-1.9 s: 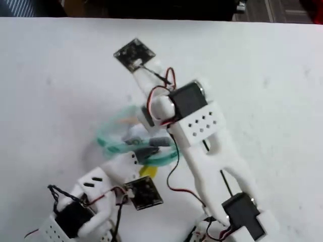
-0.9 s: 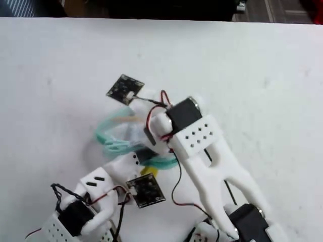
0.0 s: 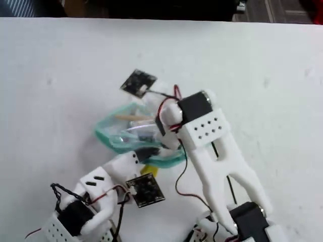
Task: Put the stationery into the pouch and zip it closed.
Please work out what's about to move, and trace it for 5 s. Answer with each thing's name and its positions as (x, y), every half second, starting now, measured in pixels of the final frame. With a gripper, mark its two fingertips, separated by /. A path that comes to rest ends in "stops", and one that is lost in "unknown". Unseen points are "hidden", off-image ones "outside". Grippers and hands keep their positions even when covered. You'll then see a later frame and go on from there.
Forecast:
mesh pouch with teal zipper: (143, 134) (138, 116) (142, 118) (141, 127) (139, 131) (138, 132) (140, 122) (138, 111) (139, 110) (149, 119) (153, 123)
orange pencil: (144, 118) (138, 101) (141, 104) (141, 112) (140, 113) (139, 113) (137, 108) (135, 102) hidden hidden hidden
grey marker pen: (138, 133) (128, 117) (132, 120) (135, 126) (133, 128) (132, 128) (132, 123) (125, 115) hidden hidden hidden
green and white eraser: (154, 127) (149, 106) (153, 111) (154, 120) hidden hidden (150, 117) hidden hidden hidden hidden
left gripper: (159, 150)/(161, 155) (139, 127)/(143, 131) (144, 131)/(147, 136) (152, 142)/(154, 147) (152, 145)/(154, 150) (151, 146)/(153, 150) (147, 137)/(149, 142) (134, 123)/(139, 126) (126, 122)/(133, 125) (136, 129)/(144, 134) (141, 132)/(149, 138)
right gripper: (170, 146)/(174, 142) (187, 124)/(193, 121) (179, 132)/(184, 129) (161, 138)/(165, 135) (152, 143)/(157, 139) (148, 147)/(152, 143) (160, 112)/(166, 109) (169, 133)/(175, 130) (208, 154)/(242, 131) (180, 152)/(208, 127) (161, 145)/(186, 120)

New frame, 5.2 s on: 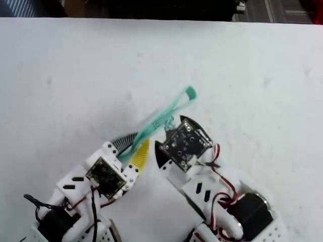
mesh pouch with teal zipper: (153, 123) (153, 123) (152, 122) (151, 121) (149, 122) (139, 120) (130, 118) (132, 115) (136, 110) (140, 110) (136, 119)
left gripper: (141, 132)/(149, 138) (141, 132)/(149, 138) (140, 132)/(148, 138) (138, 130)/(148, 137) (131, 124)/(149, 138) (125, 125)/(140, 132) (119, 127)/(131, 127) (118, 126)/(129, 125) (119, 126)/(129, 126) (121, 126)/(130, 127) (122, 126)/(138, 133)
right gripper: (155, 141)/(181, 115) (152, 136)/(174, 116) (151, 134)/(168, 119) (155, 128)/(162, 124) (150, 129)/(156, 125) (144, 114)/(149, 110) (138, 99)/(143, 96) (144, 87)/(149, 84) (154, 75)/(159, 73) (166, 72)/(170, 70) (163, 84)/(168, 81)

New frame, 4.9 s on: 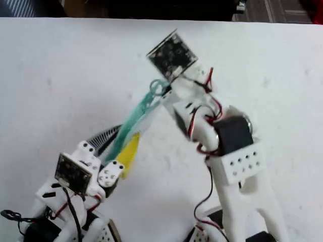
mesh pouch with teal zipper: (137, 118) (131, 124) (130, 124) (136, 120) (140, 118) (142, 109) (141, 84) (160, 88) (159, 113) (159, 139) (158, 144)
orange pencil: hidden hidden hidden hidden hidden hidden hidden hidden (141, 118) (143, 127) (143, 130)
grey marker pen: hidden hidden hidden hidden hidden hidden hidden hidden (139, 133) (139, 141) (139, 143)
green and white eraser: hidden hidden hidden hidden hidden hidden hidden hidden (159, 124) hidden (160, 133)
left gripper: (123, 125)/(139, 133) (120, 128)/(133, 131) (122, 130)/(132, 132) (122, 130)/(132, 133) (123, 130)/(132, 133) (127, 119)/(136, 123) (130, 89)/(138, 95) (166, 80)/(170, 86) (191, 116)/(195, 123) (198, 141)/(205, 159) (109, 123)/(116, 130)
right gripper: (166, 82)/(171, 79) (153, 95)/(158, 92) (150, 88)/(155, 85) (183, 79)/(187, 76) (197, 74)/(202, 72) (225, 76)/(259, 65) (241, 101)/(281, 89) (240, 119)/(279, 120) (246, 127)/(284, 131) (248, 130)/(286, 135) (247, 131)/(274, 135)

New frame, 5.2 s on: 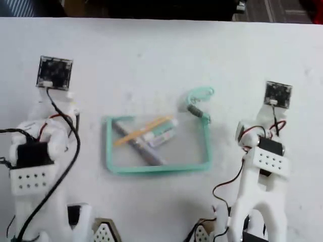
left gripper: (68, 114)/(75, 114) (81, 127)/(86, 128) (99, 132)/(103, 133) (88, 118)/(93, 118) (50, 79)/(55, 79) (2, 51)/(7, 53) (32, 112)/(36, 114) (47, 133)/(50, 134) (62, 120)/(66, 121) (80, 115)/(84, 116) (93, 125)/(98, 126)
right gripper: (246, 131)/(269, 135) (220, 135)/(226, 135) (207, 135)/(213, 135) (213, 133)/(219, 133) (223, 111)/(229, 110) (250, 76)/(258, 75) (247, 125)/(252, 125) (239, 146)/(245, 145) (231, 137)/(237, 136) (216, 125)/(221, 124) (203, 119)/(208, 119)

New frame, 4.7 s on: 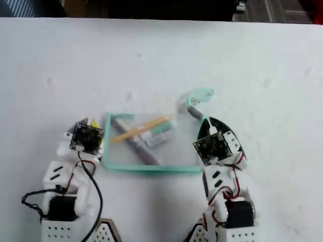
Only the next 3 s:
left gripper: (88, 118)/(94, 119) (96, 130)/(101, 131) (98, 153)/(103, 154) (98, 165)/(103, 166) stops
right gripper: (205, 118)/(210, 117) (202, 120)/(206, 120) (201, 148)/(207, 148) (201, 163)/(207, 163) stops

